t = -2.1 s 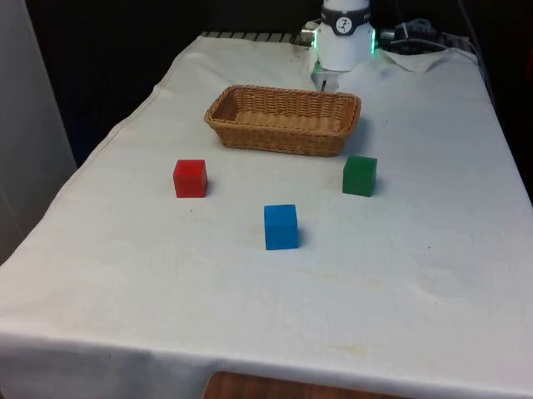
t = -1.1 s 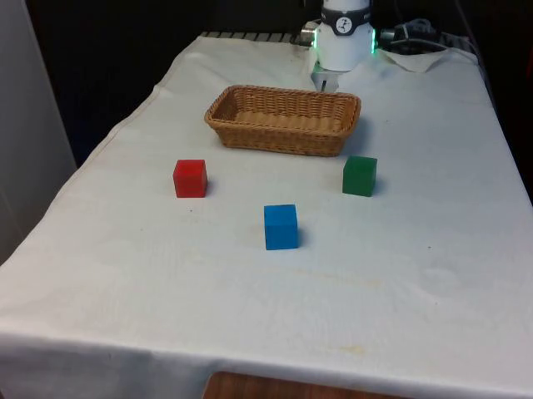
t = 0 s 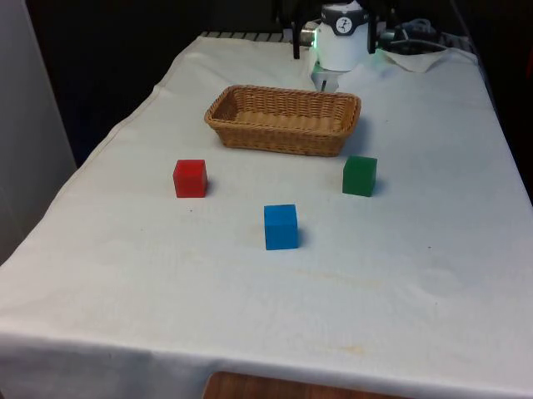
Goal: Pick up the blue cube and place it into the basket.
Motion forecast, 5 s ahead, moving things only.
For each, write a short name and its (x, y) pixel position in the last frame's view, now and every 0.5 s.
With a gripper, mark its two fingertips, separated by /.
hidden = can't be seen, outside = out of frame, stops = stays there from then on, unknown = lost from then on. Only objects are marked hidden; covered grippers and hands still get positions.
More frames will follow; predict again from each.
black two-finger gripper: (297, 58)/(371, 53) (295, 92)/(368, 86) (291, 132)/(361, 126) (286, 155)/(355, 149) (279, 177)/(347, 171) (273, 194)/(338, 189) (266, 206)/(330, 202) (253, 213)/(316, 210) (245, 215)/(308, 213) (246, 221)/(308, 219) (250, 233)/(312, 230)

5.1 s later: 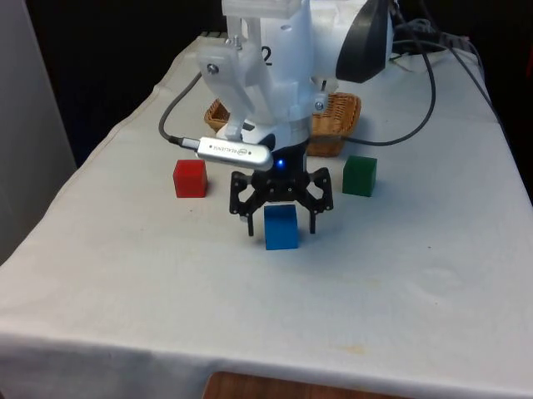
blue cube: (281, 227) (281, 227) (280, 204) (279, 181) (278, 159) (282, 129) (285, 107) (288, 90) (292, 68) (297, 53) (300, 45)
black two-finger gripper: (251, 235)/(312, 233) (262, 240)/(302, 239) (261, 218)/(301, 216) (260, 195)/(300, 194) (258, 173)/(299, 171) (262, 144)/(302, 141) (266, 121)/(306, 120) (269, 104)/(309, 102) (274, 81)/(313, 79) (279, 65)/(317, 63) (283, 57)/(320, 54)

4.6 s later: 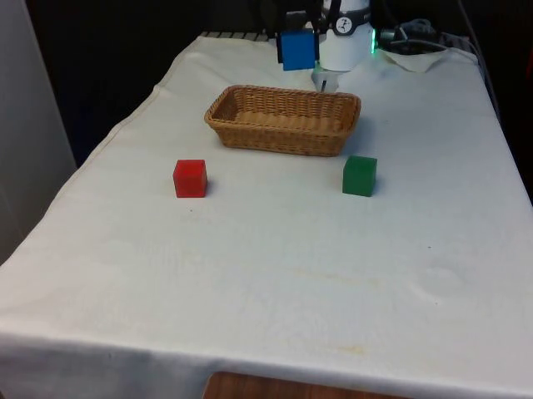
blue cube: (298, 51) (301, 43) (300, 42) (298, 43) (295, 50) (295, 60) (292, 80) (291, 101) (289, 109) (287, 115) (287, 115)
black two-finger gripper: (280, 62)/(317, 60) (283, 55)/(320, 52) (283, 54)/(318, 51) (282, 54)/(315, 52) (280, 61)/(311, 57) (280, 71)/(311, 68) (279, 91)/(309, 88) (277, 110)/(306, 109) (274, 117)/(305, 117) (266, 116)/(312, 117) (266, 111)/(312, 111)

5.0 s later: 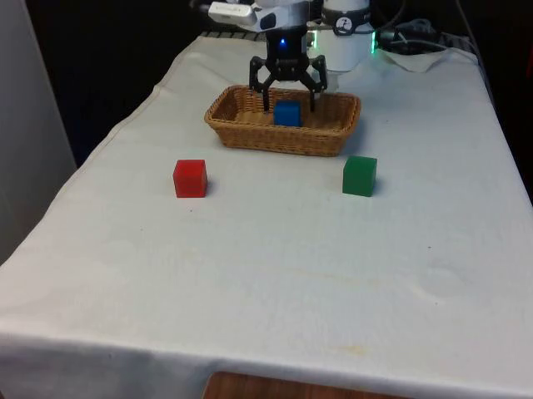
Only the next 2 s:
black two-finger gripper: (266, 111)/(312, 111) (264, 104)/(313, 102) (262, 100)/(313, 96) (257, 98)/(310, 94) (254, 95)/(309, 91)

